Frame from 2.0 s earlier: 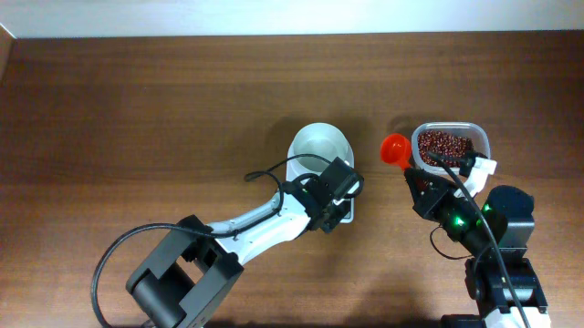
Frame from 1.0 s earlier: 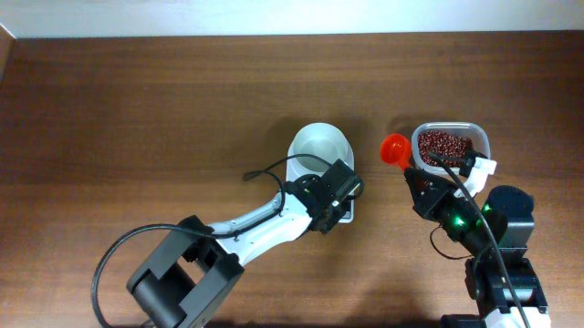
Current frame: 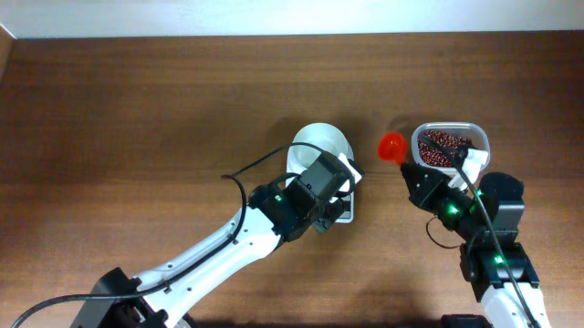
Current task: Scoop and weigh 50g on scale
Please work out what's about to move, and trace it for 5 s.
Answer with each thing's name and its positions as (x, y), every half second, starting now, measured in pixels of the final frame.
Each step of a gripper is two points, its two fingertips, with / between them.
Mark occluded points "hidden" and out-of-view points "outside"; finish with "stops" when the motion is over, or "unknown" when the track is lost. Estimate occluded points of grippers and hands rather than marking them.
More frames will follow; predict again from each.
red plastic scoop: (395, 151) (397, 135) stops
robot's left gripper: (329, 195)/(329, 195) (325, 207)/(327, 208) (329, 209)/(329, 209) (328, 205)/(328, 205) stops
robot's right gripper: (406, 166)/(406, 166) (407, 151)/(407, 152) stops

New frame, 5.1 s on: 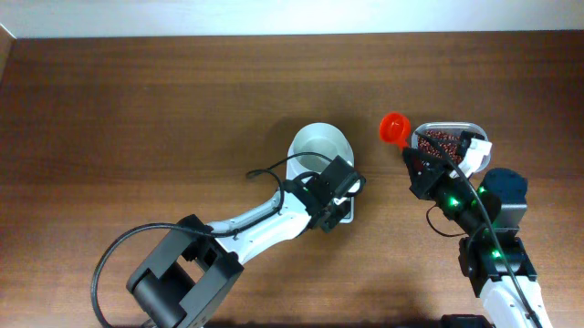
robot's left gripper: (329, 202)/(329, 202) (329, 203)/(329, 203) (325, 199)/(325, 199) (324, 207)/(324, 207) (295, 177)/(315, 196) (305, 191)/(305, 191) (330, 209)/(330, 209) (328, 202)/(328, 202) (327, 203)/(327, 203) (307, 181)/(337, 214) (260, 178)/(290, 213)

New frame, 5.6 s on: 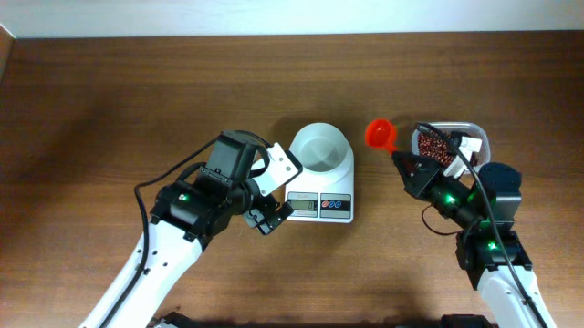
red plastic scoop: (383, 138) (376, 143) (369, 147) (362, 151) (361, 152) (361, 153) (361, 153) (363, 154) (390, 140) (443, 113) hidden
robot's left gripper: (259, 170)/(289, 208) (252, 180)/(279, 220) (251, 174)/(277, 214) (248, 175)/(271, 220) (250, 165)/(271, 214) (245, 164)/(268, 212) stops
robot's right gripper: (396, 155)/(396, 155) (391, 158)/(391, 158) (383, 165)/(383, 165) (381, 167)/(381, 167) (379, 169)/(379, 169) (379, 169)/(379, 169) (377, 175)/(377, 175) (375, 178)/(375, 178) (389, 156)/(389, 156) (463, 130)/(463, 130) (459, 154)/(460, 154)

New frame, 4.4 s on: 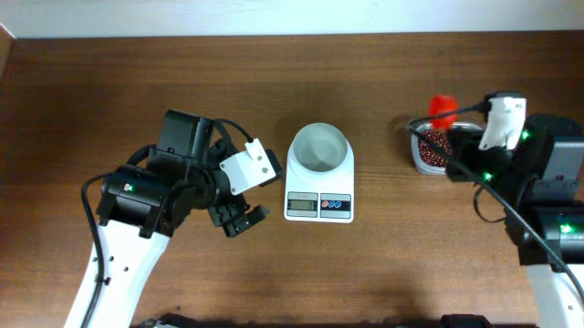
red plastic scoop: (443, 113) hidden hidden hidden hidden hidden hidden (463, 155) stops
robot's right gripper: (452, 132)/(453, 132) (460, 152)/(460, 152) (459, 156)/(459, 156) (459, 158)/(459, 158) (457, 159)/(457, 159) (457, 159)/(457, 159) (447, 162)/(448, 162) (462, 164)/(462, 164) (465, 163)/(465, 163) (475, 163)/(475, 163) (474, 162)/(474, 162)

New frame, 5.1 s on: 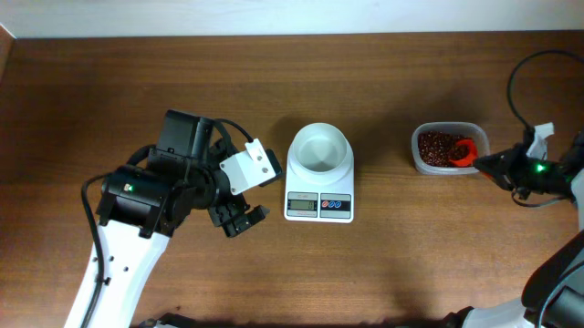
red plastic scoop: (466, 154) (472, 151) (461, 144) (404, 139) (344, 144) (333, 138) (329, 135) (329, 135) (328, 143) (328, 141) (329, 138)
robot's right gripper: (477, 162)/(477, 163) (484, 160)/(484, 160) (476, 156)/(476, 156) (422, 151)/(422, 151) (365, 154)/(365, 154) (352, 147)/(353, 147) (345, 147)/(345, 147) (350, 145)/(351, 144) (344, 153)/(344, 153) (345, 151)/(345, 151) (343, 148)/(343, 148)

